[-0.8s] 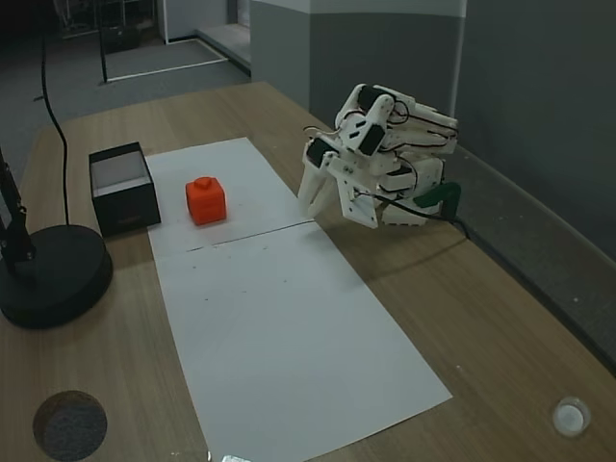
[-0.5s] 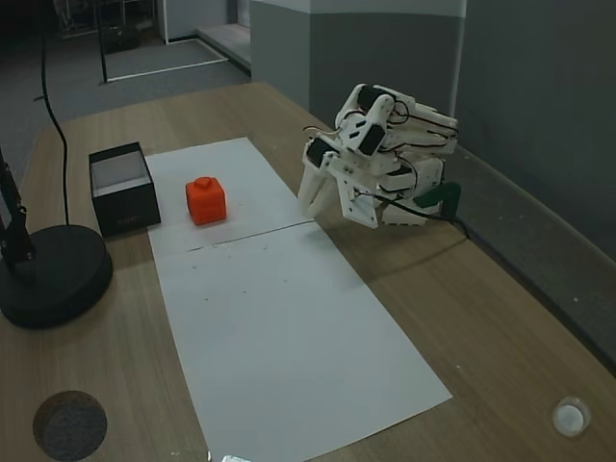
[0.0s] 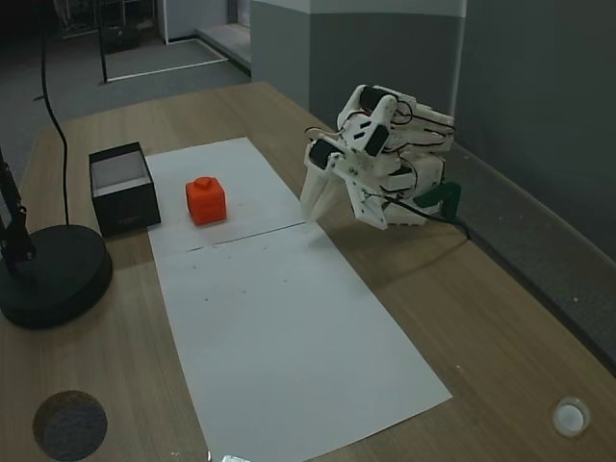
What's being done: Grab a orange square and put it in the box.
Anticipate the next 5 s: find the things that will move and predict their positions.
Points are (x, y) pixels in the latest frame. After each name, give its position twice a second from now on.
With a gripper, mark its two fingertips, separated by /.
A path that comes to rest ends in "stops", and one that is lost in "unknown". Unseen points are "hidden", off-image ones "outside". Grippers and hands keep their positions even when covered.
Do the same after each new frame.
orange cube: (206, 201) (206, 201) (206, 201) (206, 201) (206, 201) (206, 201) (194, 185) (135, 130) (120, 139) (127, 172) (129, 180)
white robot gripper: (304, 218)/(309, 222) (269, 163)/(283, 190) (233, 108)/(258, 157) (212, 141)/(245, 170) (191, 173)/(233, 184) (179, 194)/(218, 201) (179, 185)/(205, 188) (121, 122)/(145, 135) (106, 128)/(129, 147) (102, 143)/(136, 167) (143, 115)/(174, 137)

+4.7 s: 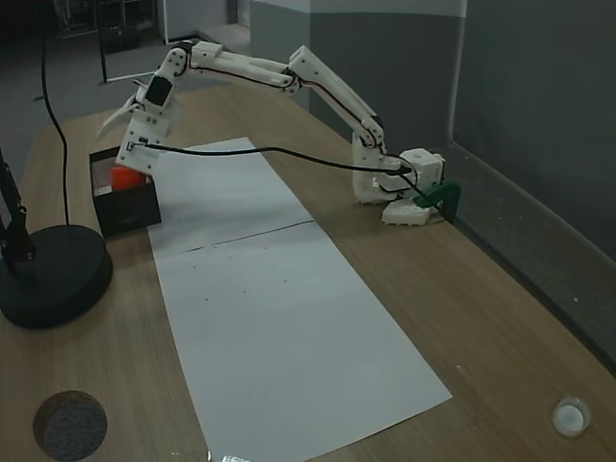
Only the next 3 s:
white robot gripper: (96, 139)/(137, 166) (174, 100)/(198, 118) (251, 61)/(260, 71) (310, 57)/(311, 64) (277, 101)/(278, 108) (261, 159)/(264, 165) (281, 196)/(286, 201)

